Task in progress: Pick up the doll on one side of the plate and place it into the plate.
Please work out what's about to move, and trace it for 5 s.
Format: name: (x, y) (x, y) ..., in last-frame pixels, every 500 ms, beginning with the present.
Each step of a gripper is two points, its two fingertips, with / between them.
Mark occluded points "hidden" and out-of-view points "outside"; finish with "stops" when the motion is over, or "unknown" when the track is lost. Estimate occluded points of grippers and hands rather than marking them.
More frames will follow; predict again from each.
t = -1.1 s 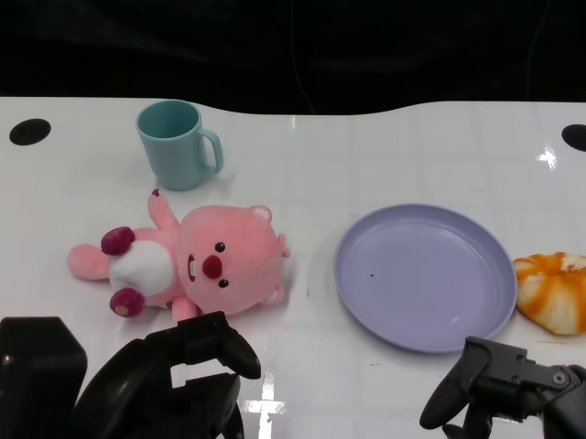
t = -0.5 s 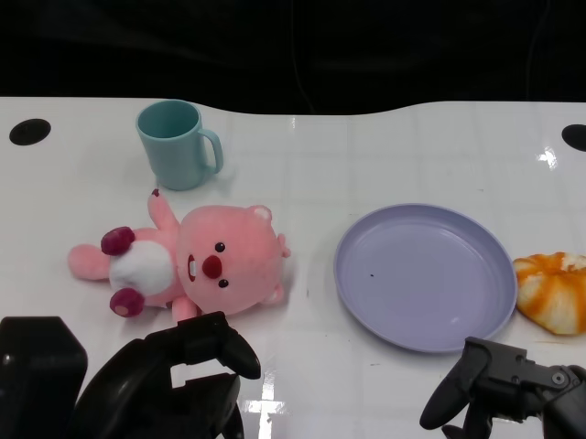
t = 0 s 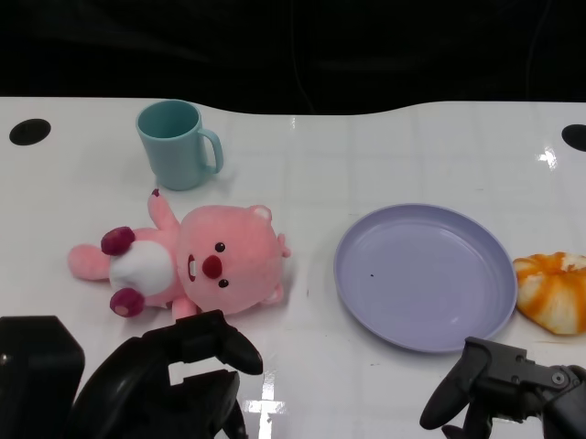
pink plush doll: (190, 262) (190, 262) (190, 262) (190, 262) (190, 262) (190, 259) (190, 255) (199, 253) (207, 250) (226, 241) (292, 224)
left gripper: (235, 374)/(259, 372) (227, 349)/(239, 291) (216, 323)/(218, 212) (174, 303)/(190, 187) (163, 290)/(184, 194) (165, 285)/(180, 211) (165, 282)/(176, 227) (174, 280)/(183, 221) (182, 278)/(191, 214) (203, 269)/(208, 202) (266, 254)/(271, 183)
right gripper: (444, 427)/(423, 424) (438, 426)/(417, 424) (432, 424)/(411, 424) (432, 425)/(411, 424) (432, 426)/(411, 425) (432, 428)/(411, 427) (432, 431)/(412, 429) (432, 428)/(412, 427) (432, 426)/(413, 425) (431, 426)/(413, 425) (425, 430)/(406, 428)

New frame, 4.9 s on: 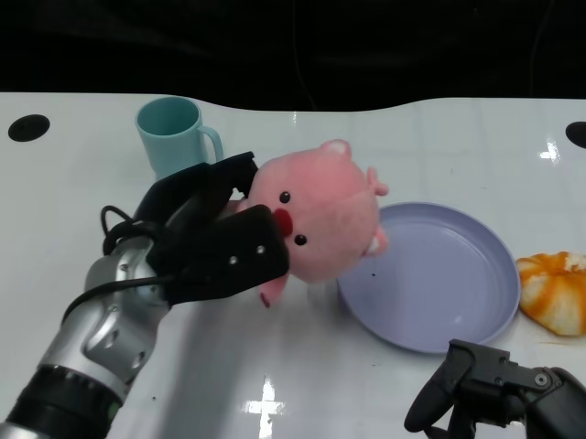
pink plush doll: (271, 226) (376, 216) (392, 237) (408, 259) (414, 267) stops
left gripper: (245, 256)/(251, 186) (348, 247)/(353, 175) (380, 256)/(386, 179) (412, 266)/(420, 184) (415, 264)/(421, 174) (398, 253)/(401, 156) (364, 260)/(375, 173) (295, 277)/(330, 239) (245, 332)/(273, 334) (233, 363)/(252, 365) (226, 382)/(244, 386)

